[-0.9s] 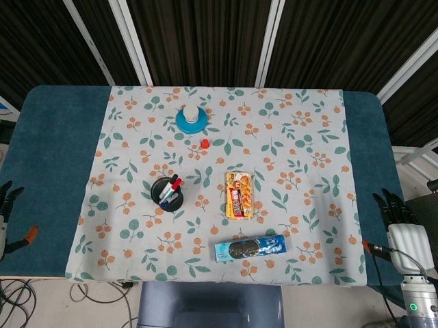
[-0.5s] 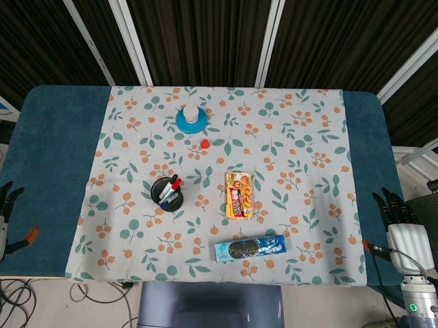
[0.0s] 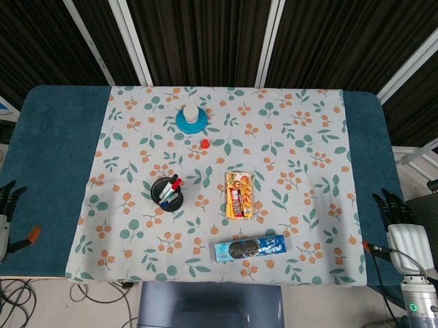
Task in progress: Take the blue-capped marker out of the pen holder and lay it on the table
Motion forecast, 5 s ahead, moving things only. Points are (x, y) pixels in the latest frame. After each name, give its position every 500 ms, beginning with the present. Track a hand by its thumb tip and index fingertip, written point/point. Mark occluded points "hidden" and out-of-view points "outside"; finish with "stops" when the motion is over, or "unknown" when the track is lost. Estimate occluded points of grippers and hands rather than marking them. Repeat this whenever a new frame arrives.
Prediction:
blue-capped white marker: (169, 200) (169, 200) (169, 200) (169, 200) (169, 200) (169, 200) (169, 200) (169, 199) (164, 196) (140, 182) (115, 175)
left robot hand: (39, 226)/(27, 187) (82, 218)/(79, 179) (127, 208)/(132, 178) (149, 210)/(154, 184) (161, 209)/(166, 191) (163, 208)/(167, 195) (164, 208)/(168, 196) (164, 208)/(167, 198) (159, 204)/(161, 195) (132, 191)/(134, 183) (108, 183)/(109, 175)

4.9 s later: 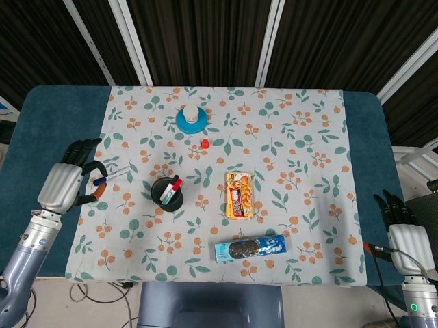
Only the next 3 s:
blue-capped white marker: (112, 176) (127, 171) (142, 170) (147, 177) (140, 187) stops
left robot hand: (105, 184)/(106, 176) (120, 178)/(121, 170) (137, 176)/(138, 168) (144, 185)/(146, 178) (144, 199)/(151, 173) (92, 208)/(93, 173) (57, 223)/(49, 186)

